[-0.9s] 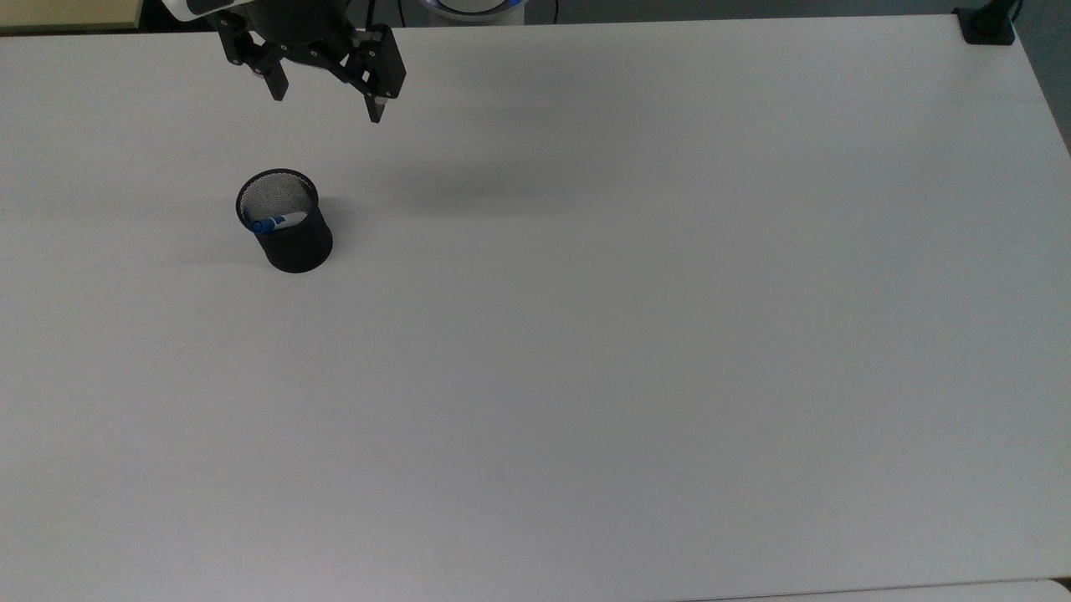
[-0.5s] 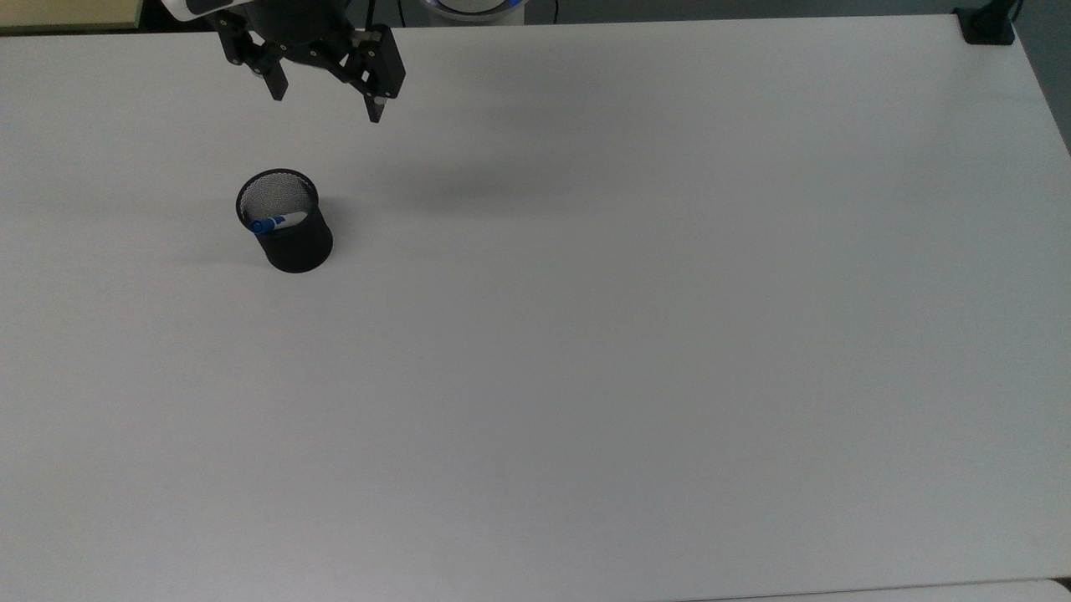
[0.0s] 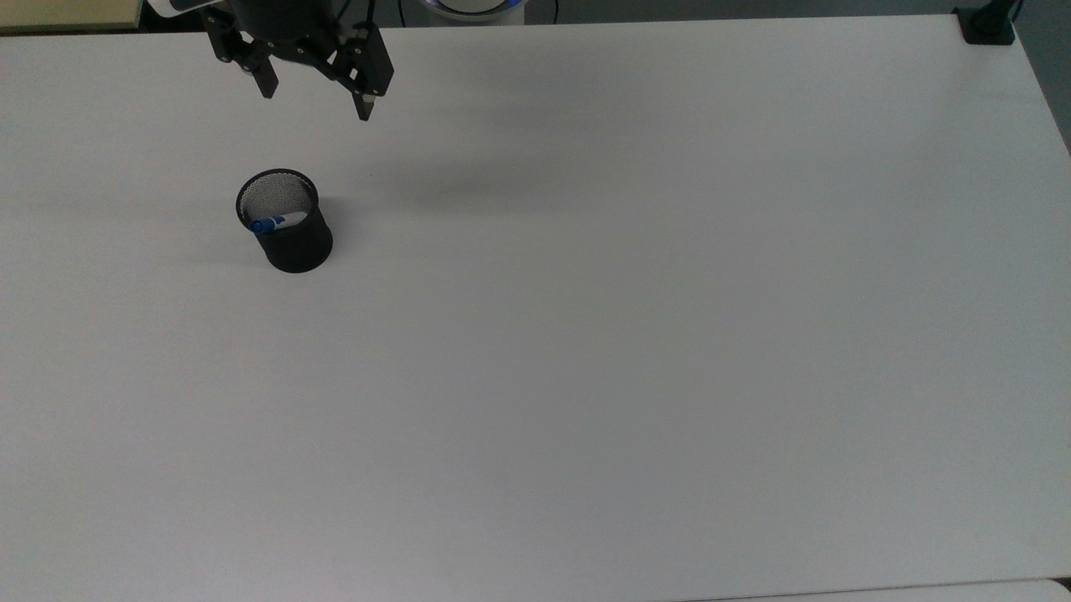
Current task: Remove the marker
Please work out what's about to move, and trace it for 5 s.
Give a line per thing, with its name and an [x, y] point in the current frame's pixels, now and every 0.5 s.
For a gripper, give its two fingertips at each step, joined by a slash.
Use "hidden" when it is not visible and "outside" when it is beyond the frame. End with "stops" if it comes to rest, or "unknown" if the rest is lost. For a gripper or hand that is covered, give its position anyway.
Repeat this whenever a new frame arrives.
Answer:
gripper: [275, 93]/[362, 113] [260, 91]/[347, 107] [242, 84]/[327, 101] [193, 73]/[276, 89] [183, 121]/[262, 138] [202, 182]/[277, 196] [212, 198]/[277, 209] [234, 213]/[289, 221] [241, 223]/[278, 229] [251, 226]/[270, 229] [250, 225]/[265, 227]

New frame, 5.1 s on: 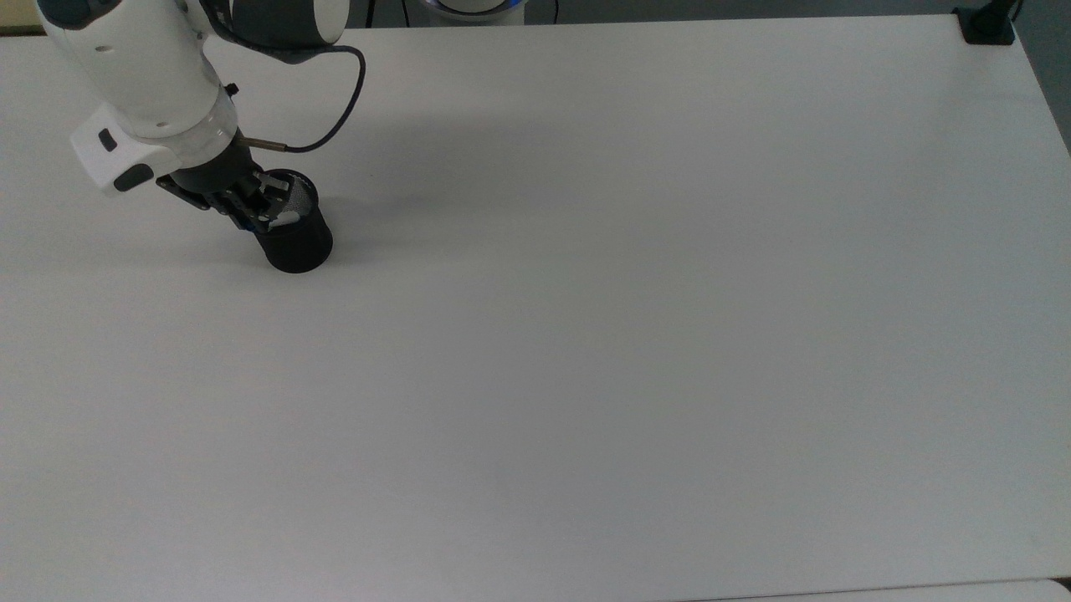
blue and white marker: [276, 219] [249, 184] [262, 161] [301, 133] hidden hidden hidden [472, 207] stops
gripper: [248, 224]/[263, 226] [218, 183]/[234, 185] [216, 171]/[232, 173] [240, 128]/[257, 129] [364, 137]/[380, 136] [435, 182]/[450, 181] [463, 206]/[478, 204] [447, 209]/[495, 205] [388, 177]/[468, 181] [313, 106]/[399, 114] [286, 73]/[373, 84]

